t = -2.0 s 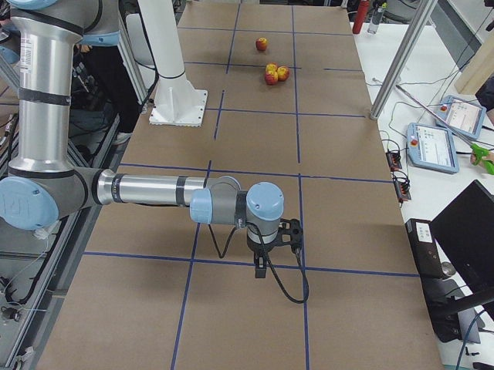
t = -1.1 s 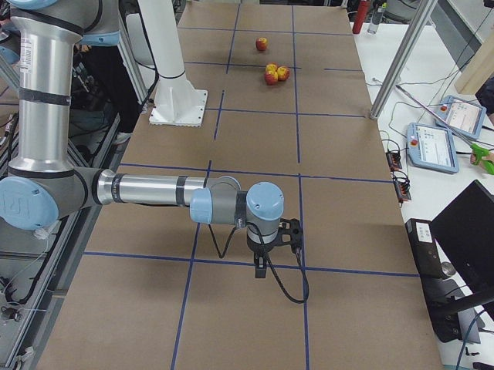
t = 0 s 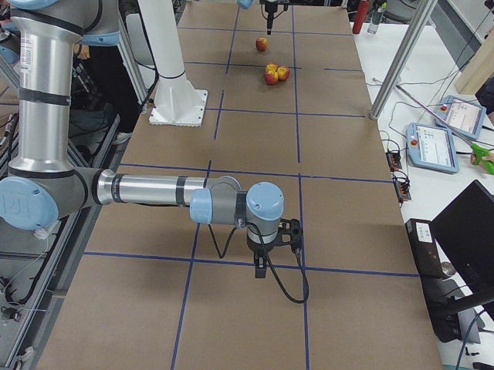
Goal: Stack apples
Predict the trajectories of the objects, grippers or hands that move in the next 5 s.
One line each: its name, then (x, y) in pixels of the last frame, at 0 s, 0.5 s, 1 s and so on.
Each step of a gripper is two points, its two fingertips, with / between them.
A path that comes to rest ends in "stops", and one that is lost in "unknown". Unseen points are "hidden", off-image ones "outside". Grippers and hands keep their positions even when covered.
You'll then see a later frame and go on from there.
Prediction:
red-yellow apple: (262, 44) (262, 44) (262, 44) (263, 44) (266, 43) (270, 51) (273, 61) stops
robot's left gripper: (271, 33)/(269, 39) (267, 38)/(266, 45) (262, 45)/(261, 52) (260, 47)/(259, 54) (264, 47)/(263, 52) (275, 55)/(275, 61) (273, 66)/(273, 72) (273, 67)/(273, 73) (273, 65)/(273, 73) (282, 45)/(283, 53) (292, 10)/(291, 17)

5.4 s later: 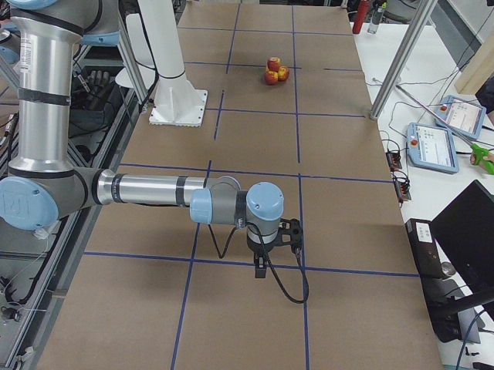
robot's left gripper: outside/(287, 1) outside outside outside outside outside stops

